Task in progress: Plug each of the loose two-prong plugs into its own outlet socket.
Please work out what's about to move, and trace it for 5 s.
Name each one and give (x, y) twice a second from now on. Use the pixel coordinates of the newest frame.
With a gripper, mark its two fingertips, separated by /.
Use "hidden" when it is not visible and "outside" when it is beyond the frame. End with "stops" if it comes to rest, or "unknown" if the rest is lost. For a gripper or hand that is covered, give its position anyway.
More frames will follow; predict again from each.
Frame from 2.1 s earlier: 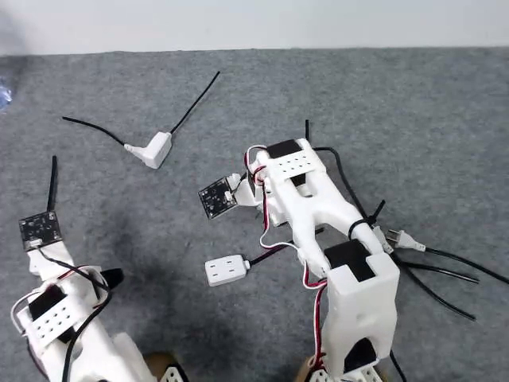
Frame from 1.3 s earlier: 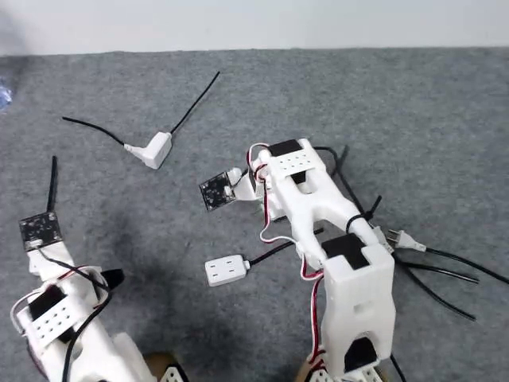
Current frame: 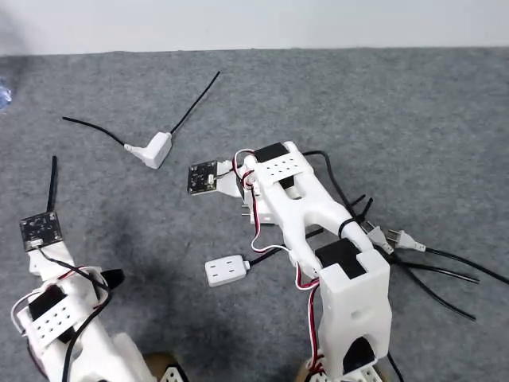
left gripper: (92, 277)/(122, 272) (92, 277)/(122, 272) (92, 277)/(122, 272) (92, 277)/(122, 272) (92, 277)/(122, 272) (119, 266)/(149, 265) (151, 223)/(185, 220) (164, 200)/(199, 195) (168, 203)/(201, 200) stops
right gripper: (274, 202)/(275, 216) (268, 204)/(271, 219) (267, 204)/(270, 219) (271, 203)/(273, 217) (272, 201)/(274, 216) (270, 201)/(271, 215) (267, 195)/(263, 209) (257, 199)/(251, 213) (242, 213)/(236, 227) (233, 220)/(228, 235) (229, 223)/(224, 237)

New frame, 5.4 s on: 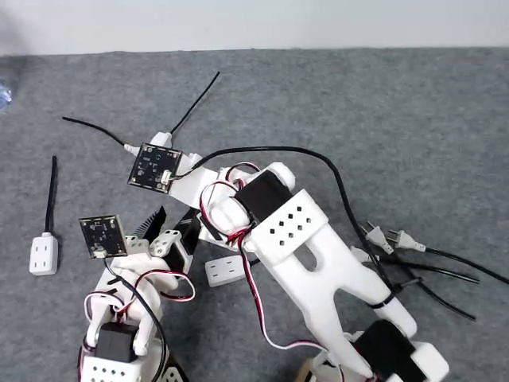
white two-prong plug with black cord: hidden hidden (288, 204) (300, 232) (300, 239) hidden hidden hidden (283, 223) stops
left gripper: (163, 206)/(196, 203) (165, 207)/(198, 204) (166, 208)/(202, 203) (166, 208)/(202, 203) (166, 208)/(202, 203) (167, 208)/(202, 204) (167, 209)/(203, 204) (171, 210)/(206, 206) (176, 212)/(212, 209) stops
right gripper: (225, 224)/(220, 239) (227, 223)/(222, 237) (288, 212)/(283, 226) (312, 229)/(307, 243) (285, 232)/(285, 247) (281, 223)/(282, 245) (276, 214)/(279, 242) (269, 207)/(274, 236) (267, 206)/(271, 230) (275, 208)/(278, 228) (280, 214)/(282, 230)

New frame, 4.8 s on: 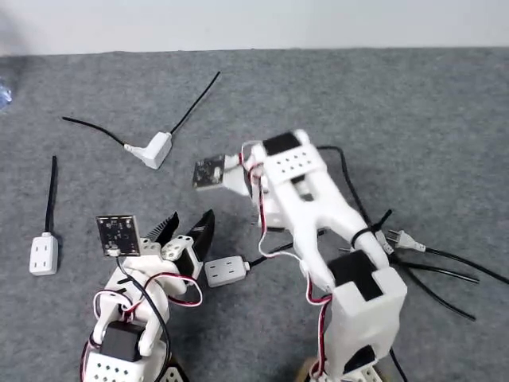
left gripper: (177, 212)/(212, 209) (177, 212)/(213, 209) (177, 212)/(213, 209) (177, 212)/(213, 209) (177, 212)/(213, 209) (177, 212)/(213, 209) (177, 212)/(213, 209) (179, 212)/(214, 210) (180, 213)/(216, 210) (159, 213)/(194, 207) (112, 237)/(145, 223)
right gripper: (279, 210)/(282, 228) (282, 220)/(283, 235) (285, 224)/(286, 241) (281, 225)/(283, 242) (269, 228)/(270, 245) (256, 232)/(258, 247) (244, 235)/(245, 250) (241, 237)/(241, 252) (237, 240)/(236, 255) (248, 236)/(247, 251) (247, 240)/(250, 256)

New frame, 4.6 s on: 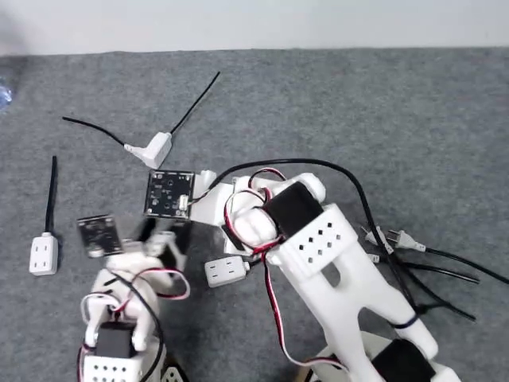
white two-prong plug with black cord: hidden hidden hidden (238, 269) (237, 267) (242, 253) (242, 254) (241, 255) (241, 252) (241, 243) (258, 231)
left gripper: (154, 213)/(190, 207) (101, 243)/(134, 228) stops
right gripper: (250, 235)/(249, 250) (247, 241)/(250, 257) (229, 263)/(234, 278) (228, 260)/(233, 276) (235, 253)/(239, 268) (258, 221)/(260, 237) (241, 234)/(246, 250) (245, 244)/(249, 260) (262, 239)/(265, 254) (260, 234)/(263, 247) (266, 222)/(269, 236)

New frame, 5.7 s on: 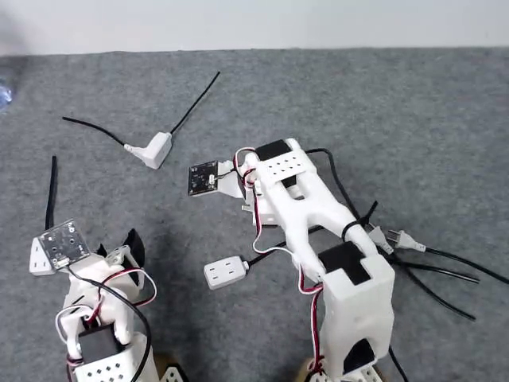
white two-prong plug with black cord: (282, 213) (281, 215) (278, 223) (275, 224) (274, 224) (275, 230) (276, 237) (278, 236) (278, 238) stops
right gripper: (274, 206)/(277, 220) (268, 204)/(272, 219) (263, 212)/(270, 235) (255, 215)/(263, 241) (255, 212)/(262, 238) (262, 215)/(263, 237) (270, 219)/(263, 236) (280, 229)/(275, 244) (274, 230)/(274, 245) (269, 229)/(271, 244) (264, 230)/(268, 245)

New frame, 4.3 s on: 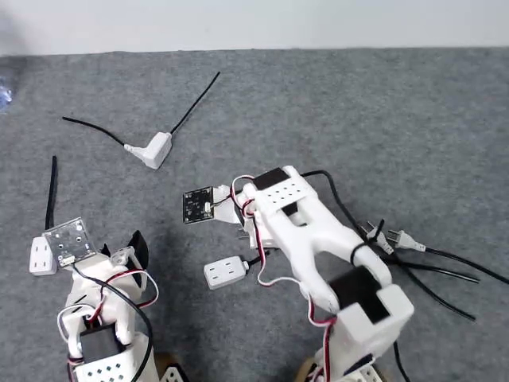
white two-prong plug with black cord: (278, 240) (277, 242) hidden hidden hidden hidden (268, 244) (258, 248) hidden hidden hidden
left gripper: (105, 243)/(138, 230) (106, 244)/(139, 231) (106, 244)/(139, 231) (106, 244)/(139, 231) (106, 244)/(139, 231) (111, 234)/(144, 222) (167, 222)/(198, 212) (167, 216)/(198, 212) (161, 220)/(193, 220) stops
right gripper: (271, 230)/(273, 245) (266, 228)/(269, 244) (262, 232)/(266, 247) (258, 234)/(262, 249) (261, 233)/(265, 248) (259, 228)/(260, 242) (242, 233)/(241, 247) (233, 242)/(231, 256) (223, 249)/(222, 263) stops

